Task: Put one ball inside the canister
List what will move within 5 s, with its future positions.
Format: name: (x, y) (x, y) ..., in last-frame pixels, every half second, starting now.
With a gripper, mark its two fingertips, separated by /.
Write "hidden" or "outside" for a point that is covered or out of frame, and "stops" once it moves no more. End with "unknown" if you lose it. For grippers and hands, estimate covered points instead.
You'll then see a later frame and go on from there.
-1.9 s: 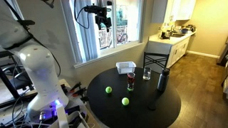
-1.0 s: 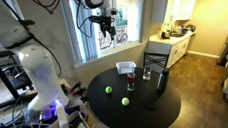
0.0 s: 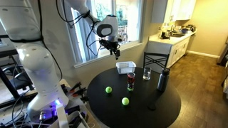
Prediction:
gripper: (117, 59)/(112, 55) (115, 67)/(110, 63) (112, 70)/(107, 67) (112, 69)/(106, 66) (110, 75)/(106, 71) (110, 85)/(107, 79) (110, 86)/(107, 81) (111, 85)/(109, 80) (111, 85)/(108, 80) (109, 86)/(106, 81) (110, 90)/(106, 86)

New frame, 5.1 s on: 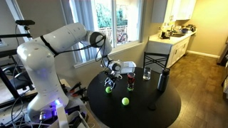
green tennis ball: (109, 90) (108, 89) (108, 88) (111, 85) (114, 77) (116, 72) (119, 70) (124, 70) (129, 71) (130, 72) (131, 75)
gripper: (110, 91)/(106, 87) (111, 90)/(107, 86) (111, 90)/(108, 87) (113, 86)/(111, 83) (116, 77)/(113, 75) (118, 71)/(115, 70) (122, 69)/(118, 68) (128, 71)/(124, 70) (132, 71)/(129, 69) (132, 72)/(129, 70) (133, 74)/(130, 73)

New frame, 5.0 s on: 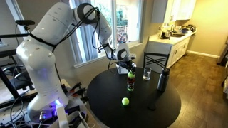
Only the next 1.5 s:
gripper: (133, 74)/(130, 73) (134, 75)/(129, 73) (133, 74)/(128, 71) (132, 72)/(127, 69)

